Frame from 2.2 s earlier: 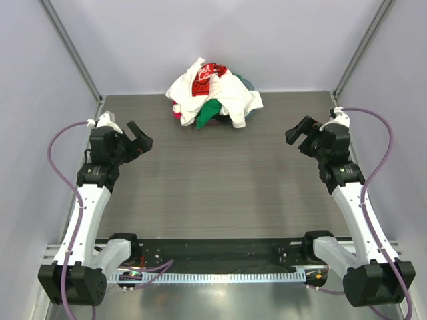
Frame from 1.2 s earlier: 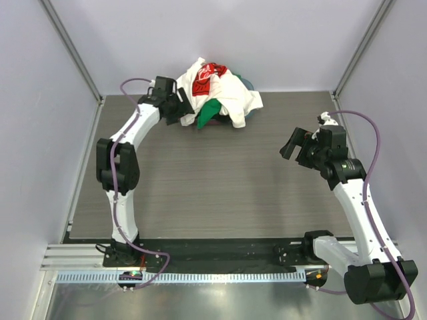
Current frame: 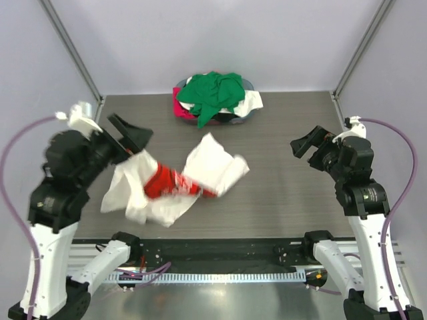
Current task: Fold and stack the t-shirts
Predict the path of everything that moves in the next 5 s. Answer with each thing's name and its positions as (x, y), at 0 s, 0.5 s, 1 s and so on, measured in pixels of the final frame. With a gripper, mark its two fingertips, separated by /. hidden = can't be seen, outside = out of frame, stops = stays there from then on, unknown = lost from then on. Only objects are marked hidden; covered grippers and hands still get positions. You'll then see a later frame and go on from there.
white t-shirt with red Coca-Cola print: (175, 181) (181, 201) (181, 201) (181, 201) (181, 201) (203, 191) (222, 181) (222, 181) (223, 158) (225, 141) (230, 174)
robot's left gripper: (133, 140)/(153, 129) (133, 200)/(153, 186) (117, 200)/(137, 184) (112, 201)/(131, 185) (113, 200)/(131, 185) (114, 180)/(133, 167) (147, 183)/(163, 172) (179, 159)/(194, 152) (197, 121)/(197, 120) (138, 159)/(153, 154) (149, 157)/(172, 148)
robot's right gripper: (292, 142)/(313, 152) (240, 180)/(262, 182) (198, 150)/(219, 150) (198, 149)/(214, 147) (203, 153)/(203, 153) (269, 123)/(269, 123) (285, 183)/(286, 183) (280, 179)/(280, 179) (289, 149)/(289, 149) (323, 134)/(323, 134) (309, 173)/(310, 173)

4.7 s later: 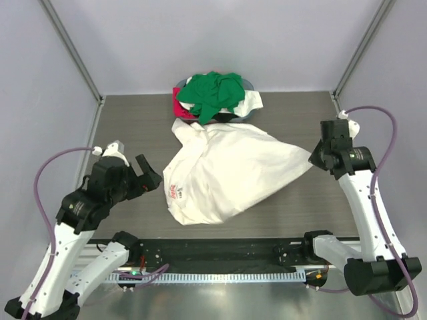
blue-grey basket of green, red and white clothes: (215, 101) (215, 101) (215, 101) (195, 107) (105, 130) (107, 114) stops
robot's left gripper: (138, 186)/(161, 176) (163, 126)/(182, 117) (171, 113)/(182, 107) (166, 123)/(167, 121) (104, 167)/(104, 164) (115, 143)/(114, 134) (116, 152)/(121, 131) (190, 173)/(206, 169) (202, 191)/(217, 190) (205, 195)/(218, 194) (213, 197)/(213, 197)
robot's right gripper: (317, 160)/(317, 160) (307, 176)/(307, 176) (303, 174)/(303, 174) (301, 171)/(301, 171) (299, 171)/(300, 171) (300, 173)/(300, 173) (301, 173)/(301, 173) (303, 176)/(303, 176) stops

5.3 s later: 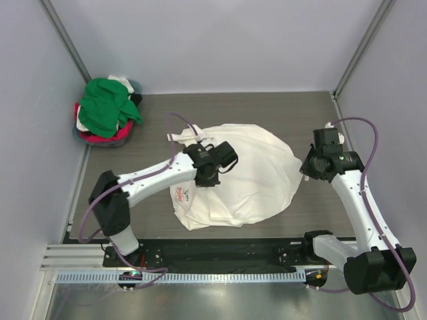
white t-shirt with red Coca-Cola print: (233, 174) (241, 171) (250, 170) (244, 193) (247, 186) stops
robot's left gripper: (207, 184)/(207, 184) (164, 139)/(165, 138) (107, 122)/(107, 122) (111, 79)/(111, 79) (175, 79)/(176, 79) (164, 148)/(185, 140) (182, 145)/(196, 137) (196, 135)/(206, 128) (201, 131)/(206, 128) (205, 127)/(205, 127) (222, 113)/(231, 98)
robot's right gripper: (304, 172)/(304, 172) (329, 121)/(329, 121) (375, 135)/(376, 135) (401, 123)/(401, 123) (317, 119)/(318, 120) (303, 127)/(324, 139) (275, 162)/(297, 170) (279, 167)/(301, 175) stops

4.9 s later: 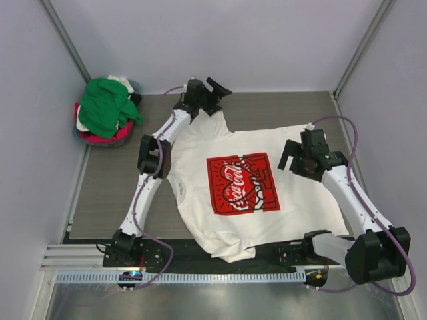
white t-shirt with red Coca-Cola print: (248, 184) (248, 184) (247, 182) (244, 175) (244, 167) (244, 167) (244, 167) (244, 167) (242, 164) (240, 161) (238, 158)
robot's left gripper: (222, 107)/(231, 92) (186, 139)/(202, 125) (169, 181)/(188, 170) (160, 150)/(178, 140) (158, 149)/(180, 141) (178, 193)/(198, 183) (169, 159)/(188, 150) (164, 171)/(178, 166) (171, 151)/(171, 151) (154, 153)/(173, 145) (180, 208)/(194, 206)
robot's right gripper: (280, 167)/(303, 174) (271, 171)/(293, 179) (266, 172)/(287, 180) (263, 152)/(283, 159) (265, 144)/(285, 152) (276, 166)/(297, 177) (276, 172)/(297, 182) (275, 170)/(297, 180) (275, 172)/(297, 181) (272, 171)/(294, 181) (272, 178)/(294, 187)

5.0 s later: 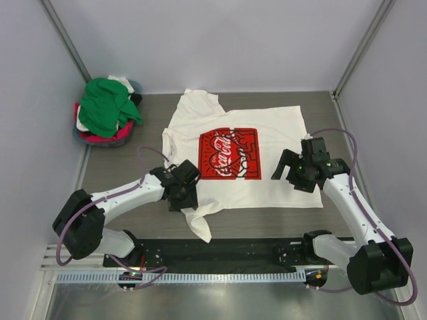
robot's left gripper: (181, 209)/(194, 207) (194, 211)/(195, 211) (222, 210)/(228, 210) (190, 224)/(212, 224) (185, 221)/(197, 218) (197, 224)/(200, 223) (179, 222)/(181, 221) (162, 231)/(177, 226) (185, 250)/(200, 250) (190, 243)/(191, 243) (163, 218)/(163, 217)
robot's right gripper: (272, 178)/(294, 187) (273, 179)/(294, 189) (273, 180)/(294, 189) (272, 180)/(293, 189) (270, 179)/(291, 189) (269, 180)/(290, 189) (269, 180)/(290, 189) (269, 181)/(290, 191) (282, 175)/(303, 188) (298, 179)/(315, 198) (301, 199)/(312, 218)

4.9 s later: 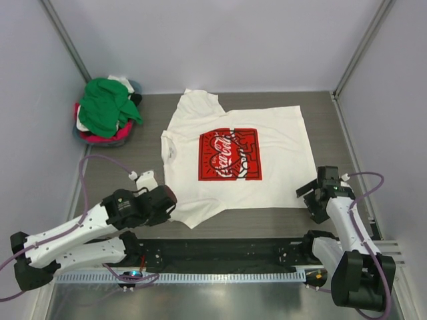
white t-shirt with red Coca-Cola print: (237, 158) (237, 158) (237, 158) (237, 154) (238, 145) (238, 141) (238, 140) (238, 140) (237, 140) (233, 141) (231, 141)
robot's left gripper: (165, 216)/(165, 216) (161, 221)/(162, 221) (162, 221)/(162, 221) (176, 189)/(176, 189) (175, 145)/(175, 145) (177, 127)/(177, 127) (159, 131)/(174, 127) (156, 175)/(168, 169) (167, 180)/(175, 175) (171, 172)/(171, 172) (143, 183)/(151, 174)
robot's right gripper: (299, 197)/(311, 217) (308, 200)/(313, 210) (308, 200)/(308, 200) (314, 185)/(314, 185) (311, 166)/(311, 166) (306, 153)/(306, 153) (299, 128)/(312, 141) (295, 165)/(307, 178) (294, 162)/(306, 175) (294, 168)/(304, 179) (296, 169)/(305, 178)

